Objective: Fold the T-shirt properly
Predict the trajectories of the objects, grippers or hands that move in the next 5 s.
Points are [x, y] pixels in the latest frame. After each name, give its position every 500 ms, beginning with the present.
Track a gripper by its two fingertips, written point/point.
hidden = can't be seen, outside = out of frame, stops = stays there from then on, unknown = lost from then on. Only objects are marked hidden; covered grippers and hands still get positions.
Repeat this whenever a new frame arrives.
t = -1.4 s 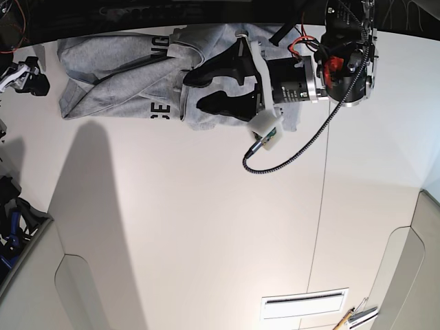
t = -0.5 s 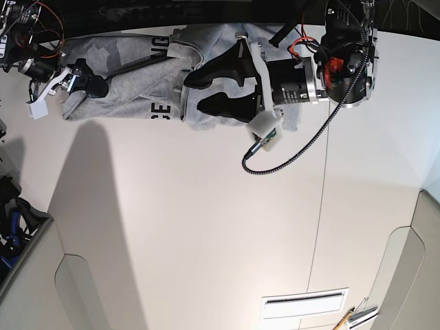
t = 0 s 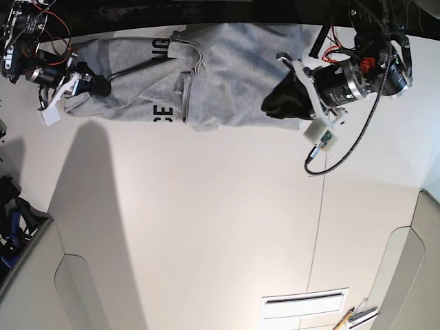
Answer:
grey T-shirt with black lettering: [189, 78] [209, 81] [230, 85] [250, 88] [259, 90] [261, 91] [259, 91] [258, 91] [261, 92] [266, 93] [265, 95]
robot's left gripper: [270, 109]/[265, 104] [299, 80]/[299, 80] stops
robot's right gripper: [102, 94]/[100, 94] [110, 118]/[109, 118] [173, 125]/[172, 125] [251, 122]/[249, 123] [282, 112]/[280, 113] [285, 113]/[283, 115] [279, 119]/[277, 120] [274, 121]/[272, 122] [286, 117]/[283, 119] [304, 124]/[301, 126] [305, 116]/[290, 129]

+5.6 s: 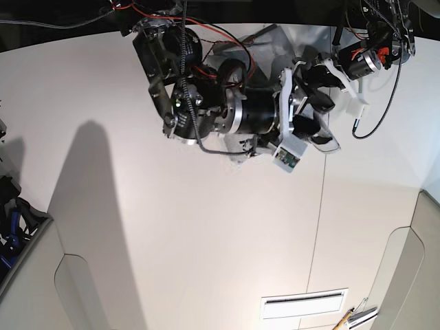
grey T-shirt with black lettering: [265, 95] [265, 95] [267, 94] [272, 92] [272, 92] [271, 92] [276, 93] [288, 98] [296, 112] stops
robot's left gripper: [297, 80]/[297, 80] [297, 80]/[297, 79] [297, 79]/[297, 79] [297, 79]/[296, 79] [306, 80]/[305, 80] [349, 98]/[349, 98] [277, 75]/[277, 75] [293, 91]/[293, 91] [309, 127]/[308, 126] [366, 172]/[365, 172] [394, 167]/[393, 167]
robot's right gripper: [323, 114]/[310, 132] [208, 177]/[208, 177] [241, 139]/[241, 139] [308, 74]/[308, 74] [295, 106]/[295, 106] [245, 176]/[245, 176] [236, 184]/[236, 184] [244, 120]/[244, 120] [231, 108]/[231, 108] [265, 148]/[265, 148] [303, 138]/[303, 138]

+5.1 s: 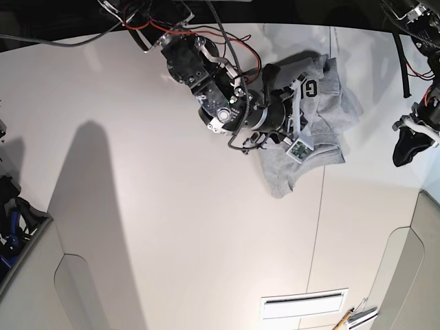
grey T-shirt with black lettering: [297, 115] [274, 116] [185, 134] [103, 137] [77, 132] [71, 131] stops
robot's left gripper: [393, 165]/[393, 165] [393, 165]/[393, 165] [393, 165]/[393, 165] [393, 165]/[393, 165] [393, 164]/[392, 164] [393, 165]/[392, 165] [372, 125]/[371, 125] [385, 58]/[384, 58] [416, 1]/[416, 1] outside outside
robot's right gripper: [298, 132]/[298, 132] [261, 117]/[261, 117] [168, 129]/[168, 129] [89, 132]/[88, 132] [63, 133]/[63, 133] [57, 163]/[57, 163] [64, 162]/[64, 162] [69, 73]/[69, 73] outside outside outside

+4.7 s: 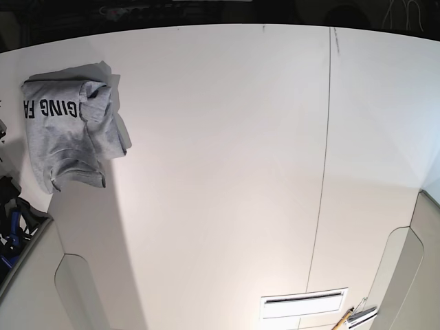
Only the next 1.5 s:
robot's left gripper: outside outside outside [266, 8]/[266, 8]
robot's right gripper: outside outside outside [140, 12]/[140, 12]

